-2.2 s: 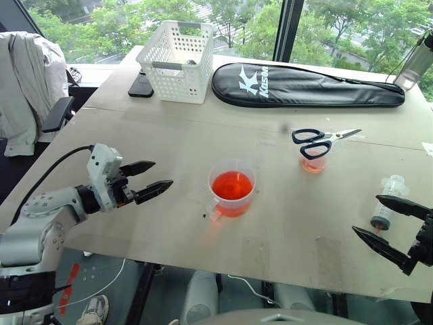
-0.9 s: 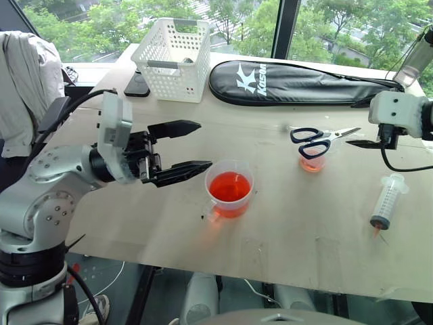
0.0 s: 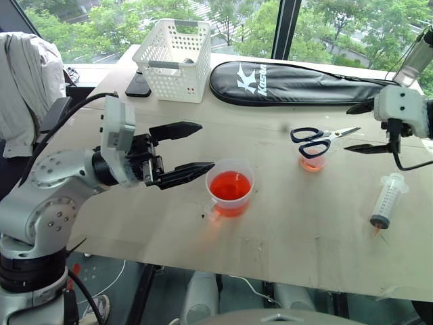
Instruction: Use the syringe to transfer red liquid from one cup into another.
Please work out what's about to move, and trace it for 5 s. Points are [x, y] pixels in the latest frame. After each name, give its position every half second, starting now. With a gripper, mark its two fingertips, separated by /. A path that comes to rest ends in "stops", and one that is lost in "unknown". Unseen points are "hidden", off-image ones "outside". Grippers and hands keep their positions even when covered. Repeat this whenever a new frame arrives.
blue-handled scissors: [321, 141] [321, 141] [321, 141] [321, 141] [321, 141] [324, 135] [338, 108] [383, 74] [425, 83] [409, 114] [386, 145]
left gripper: [202, 127]/[215, 164] [203, 129]/[216, 166] [201, 131]/[216, 168] [199, 129]/[215, 166] [200, 129]/[216, 166] [201, 129]/[216, 166] [203, 129]/[219, 167] [207, 128]/[222, 166] [213, 126]/[228, 163] [219, 125]/[232, 162] [218, 128]/[232, 165]
right gripper: [346, 112]/[344, 148] [317, 108]/[321, 143] [327, 113]/[330, 144] [348, 118]/[348, 147] [340, 118]/[341, 141] [339, 125]/[339, 136] [349, 115]/[350, 120] [384, 99]/[383, 104] outside [408, 133]/[404, 136] [399, 151]/[396, 154]

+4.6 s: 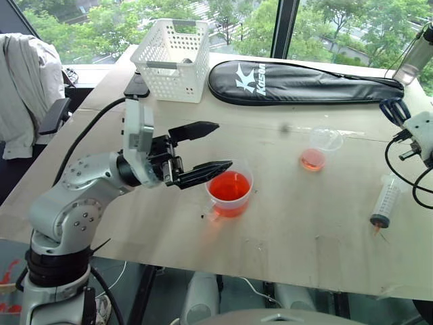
blue-handled scissors: [402, 122] [382, 150] stops
large clear plastic syringe: [388, 202] [393, 204] [392, 204] [389, 203] [386, 202] [374, 165] [293, 129] [238, 132] [228, 151] [225, 160] [226, 161]
left gripper: [219, 125]/[233, 162] [217, 129]/[231, 166] [231, 142]/[235, 186] [232, 145]/[235, 190] [234, 148]/[236, 194] [219, 130]/[226, 169] [192, 107]/[206, 131] [183, 83]/[198, 102] [199, 78]/[209, 104] [218, 88]/[224, 119] [237, 102]/[237, 126]
right gripper: [408, 133]/[404, 136] [396, 155]/[394, 158] [402, 158]/[400, 162] [389, 172]/[383, 178] [376, 186]/[367, 194] [369, 159]/[359, 163] [293, 124]/[275, 135] [240, 127]/[221, 143] [231, 144]/[213, 163] [228, 151]/[211, 173] [227, 151]/[213, 173]

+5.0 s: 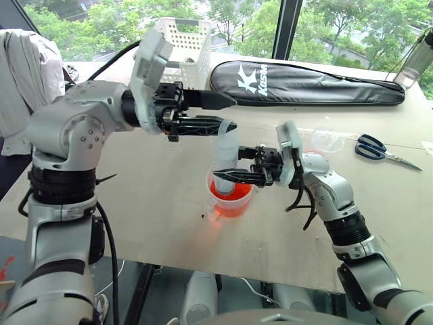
large clear plastic syringe: [226, 161] [231, 151] [232, 152] [229, 150] [225, 148] [235, 130] [247, 114] [257, 110] [292, 78] [336, 50] [353, 67]
left gripper: [237, 102]/[237, 126] [242, 113]/[242, 118] [243, 114]/[243, 118] [237, 103]/[238, 114] [231, 92]/[233, 110] [207, 59]/[219, 77] [202, 68]/[218, 76] [210, 78]/[226, 85] [221, 73]/[237, 79] [245, 67]/[263, 77] [282, 57]/[303, 73]
right gripper: [227, 151]/[213, 173] [232, 146]/[218, 164] [233, 148]/[219, 167] [230, 149]/[216, 168] [227, 150]/[212, 169] [238, 135]/[219, 149] [249, 120]/[229, 130] [258, 114]/[238, 123] [295, 79]/[274, 82] [340, 52]/[318, 50] [354, 70]/[332, 74]

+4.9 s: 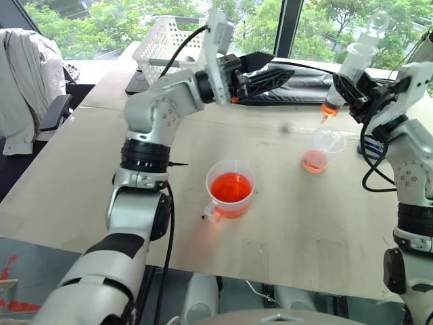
large clear plastic syringe: [353, 66] [351, 68] [351, 72] [354, 79] [355, 85] [351, 89] [346, 93] [344, 95] [343, 97] [343, 100] [340, 106]
left gripper: [275, 56]/[295, 72] [314, 60]/[335, 77] [340, 65]/[362, 81] [341, 60]/[360, 74] [347, 47]/[364, 63] [358, 38]/[369, 52] [358, 47]/[366, 59] [355, 54]/[363, 66] [356, 60]/[362, 69] [357, 67]/[361, 72] [353, 76]/[357, 81]
right gripper: [354, 70]/[333, 73] [353, 72]/[331, 77] [353, 75]/[330, 80] [357, 81]/[335, 86] [358, 87]/[336, 91] [352, 92]/[331, 96] [347, 96]/[325, 101] [345, 97]/[323, 103] [345, 100]/[323, 105] [345, 102]/[323, 107] [343, 106]/[321, 111]

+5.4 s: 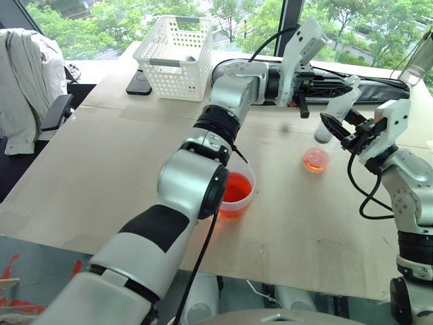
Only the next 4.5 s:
large clear plastic syringe: [338, 110] [349, 100] [355, 90] [351, 85] [348, 81] [327, 72] [234, 58] [168, 146] [181, 166] [174, 163]
left gripper: [350, 84]/[353, 89] [350, 79]/[356, 88] [350, 72]/[362, 88] [351, 68]/[370, 90] [354, 66]/[374, 89] [338, 61]/[348, 69] [238, 39]/[245, 40] [177, 130]/[182, 133] [192, 149]/[199, 155] [169, 131]/[191, 144]
right gripper: [341, 108]/[320, 113] [353, 99]/[332, 104] [359, 90]/[337, 96] [355, 86]/[332, 91] [353, 83]/[328, 89] [353, 83]/[324, 95] [344, 94]/[317, 129] [339, 139]/[325, 183] [343, 169]/[329, 212] [374, 169]/[353, 204]

